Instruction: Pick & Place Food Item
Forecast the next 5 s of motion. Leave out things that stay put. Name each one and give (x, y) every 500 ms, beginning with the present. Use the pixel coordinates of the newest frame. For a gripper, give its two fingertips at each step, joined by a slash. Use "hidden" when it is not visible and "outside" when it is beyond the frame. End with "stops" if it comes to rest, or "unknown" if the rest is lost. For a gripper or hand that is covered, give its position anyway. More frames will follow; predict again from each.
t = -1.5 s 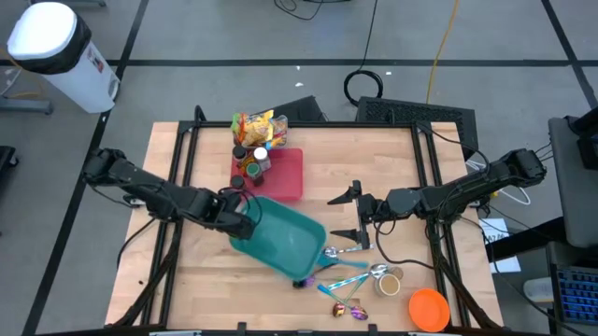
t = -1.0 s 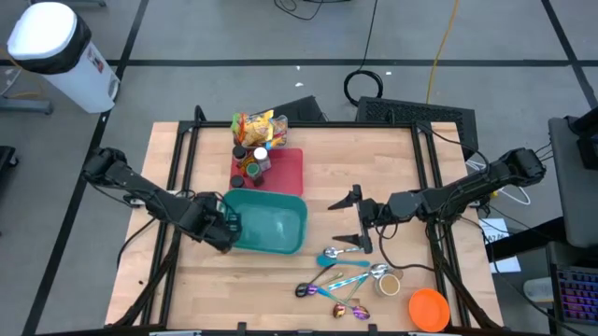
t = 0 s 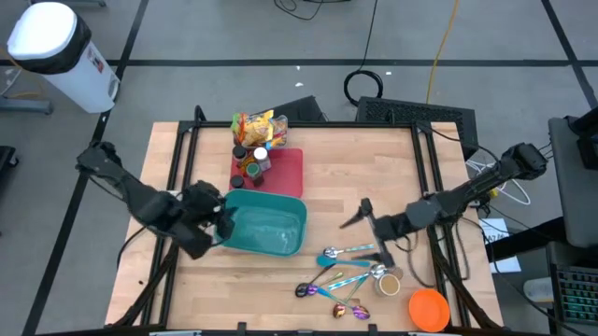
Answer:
jar with tan lid: (387, 284) (387, 284) (387, 284) hidden hidden (373, 273) (313, 196) (302, 181) (295, 170) (295, 170) (293, 164)
robot's left gripper: (226, 199)/(236, 207) (255, 214)/(256, 229) (262, 203)/(264, 216) (263, 195)/(266, 207) (263, 195)/(266, 207) (265, 194)/(267, 207) (264, 173)/(267, 185) (282, 162)/(284, 179) (290, 163)/(292, 184) (293, 167)/(294, 185) (296, 163)/(297, 181)
robot's right gripper: (350, 258)/(340, 228) (373, 277)/(368, 244) (394, 294)/(399, 267) (386, 293)/(390, 265) (388, 291)/(391, 270) (381, 277)/(384, 259) (324, 200)/(325, 183) (311, 186)/(310, 169) (302, 177)/(302, 158) (303, 181)/(301, 161) (327, 180)/(326, 155)

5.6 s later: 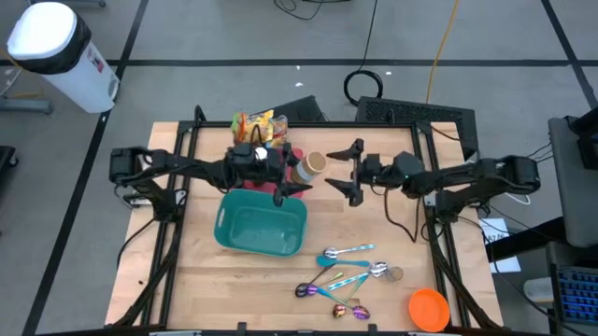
jar with tan lid: (308, 168) (311, 167) (312, 167) (330, 174) (324, 180) (323, 186) (322, 187) (304, 172) (282, 163) (272, 160) (279, 157)
robot's left gripper: (314, 168)/(312, 185) (315, 166)/(314, 184) (314, 165)/(313, 183) (300, 158)/(300, 182) (322, 164)/(322, 190) (324, 166)/(324, 192) (327, 177)/(325, 195) (300, 148)/(302, 167) (279, 152)/(285, 166) (269, 152)/(277, 164) (269, 152)/(279, 166)
robot's right gripper: (325, 178)/(327, 155) (300, 181)/(300, 159) (300, 181)/(301, 164) (321, 185)/(326, 169) (317, 193)/(321, 177) (316, 198)/(320, 181) (316, 200)/(320, 184) (323, 203)/(326, 179) (328, 202)/(332, 178) stops

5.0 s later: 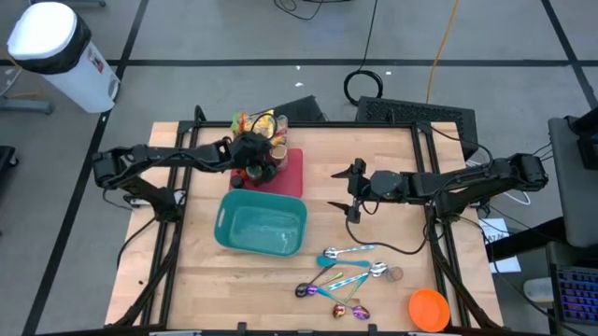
small clear spice jar: (394, 273) (394, 273) (394, 273) (394, 273) hidden hidden hidden (388, 254) (360, 226) (339, 208) (327, 201)
robot's left gripper: (269, 151)/(279, 166) (268, 150)/(278, 164) (268, 142)/(278, 158) (269, 142)/(279, 158) (269, 142)/(279, 158) (269, 143)/(280, 157) (269, 143)/(280, 157) (270, 145)/(280, 159) (285, 150)/(291, 166) (295, 171)/(296, 193) (305, 180)/(305, 201)
robot's right gripper: (328, 201)/(331, 177) (328, 201)/(332, 177) (328, 208)/(332, 186) (346, 246)/(344, 221) (390, 267)/(398, 246) (394, 277)/(400, 256) (395, 276)/(400, 258) (395, 269)/(398, 260) (363, 229)/(365, 218) (328, 207)/(328, 196) (317, 199)/(318, 188)

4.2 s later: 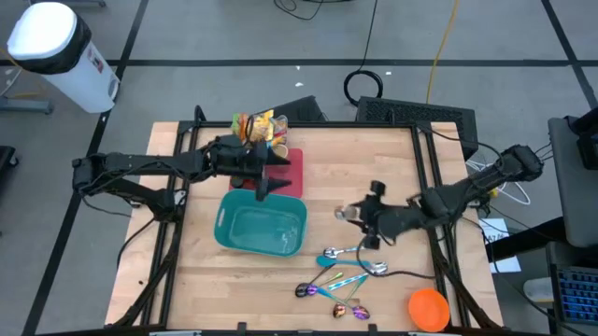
small clear spice jar: (347, 213) (335, 205) (323, 198) (312, 190) (309, 177) (307, 169) (307, 167) (308, 167) (309, 168) (313, 170) (322, 171)
robot's left gripper: (291, 162)/(292, 181) (299, 173)/(299, 195) (310, 181)/(309, 202) (314, 186)/(314, 199) (315, 173)/(312, 186) (311, 163)/(307, 175) (312, 164)/(308, 177) (312, 165)/(309, 177) (313, 166)/(309, 178) (315, 176)/(309, 193) (306, 163)/(308, 178)
robot's right gripper: (349, 219)/(351, 208) (322, 202)/(322, 191) (315, 199)/(316, 188) (316, 200)/(316, 188) (337, 204)/(338, 188) (336, 175)/(341, 161) (314, 180)/(317, 158) (306, 176)/(309, 160) (306, 174)/(308, 163) (312, 177)/(313, 166) (320, 178)/(323, 167)

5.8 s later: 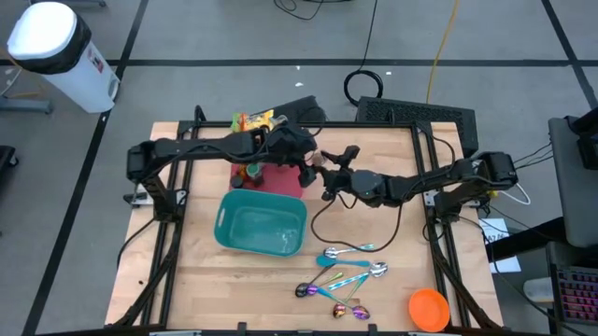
small clear spice jar: (318, 160) (317, 160) (316, 162) (315, 163) (312, 163) (308, 157) (306, 154) stops
robot's left gripper: (316, 149)/(324, 168) (319, 150)/(325, 166) (321, 154)/(322, 158) (319, 158)/(321, 163) (303, 152)/(305, 159) (292, 149)/(294, 156) (290, 144)/(292, 151) stops
robot's right gripper: (316, 163)/(321, 154) (317, 165)/(321, 156) (317, 170)/(320, 161) (317, 171)/(319, 165) (318, 179)/(319, 177) (316, 144)/(317, 138) (302, 158)/(306, 146) (308, 162)/(312, 151) (304, 158)/(307, 146) (305, 162)/(307, 151) (303, 158)/(305, 151)

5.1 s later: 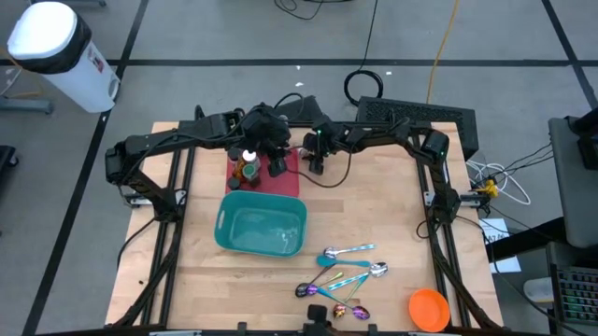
small clear spice jar: (305, 152) (306, 149) (300, 133) (297, 139) (295, 142) (293, 144) (291, 147) (292, 147) (311, 153) (316, 166) (320, 175)
robot's left gripper: (289, 145)/(291, 152) (286, 146)/(289, 153) (285, 146)/(287, 153) (283, 145)/(285, 151) (282, 144)/(284, 151) (282, 144)/(284, 151) (282, 144)/(284, 151) (282, 144)/(284, 151) (284, 144)/(286, 151) (286, 141)/(287, 146) (307, 166)/(307, 183)
robot's right gripper: (303, 158)/(304, 152) (306, 154)/(306, 153) (302, 123)/(308, 112) (299, 142)/(302, 131) (302, 148)/(302, 136) (300, 152)/(300, 144) (295, 158)/(295, 148) (294, 161)/(294, 153) (317, 162)/(318, 154) (328, 173)/(330, 164) (320, 186)/(321, 176)

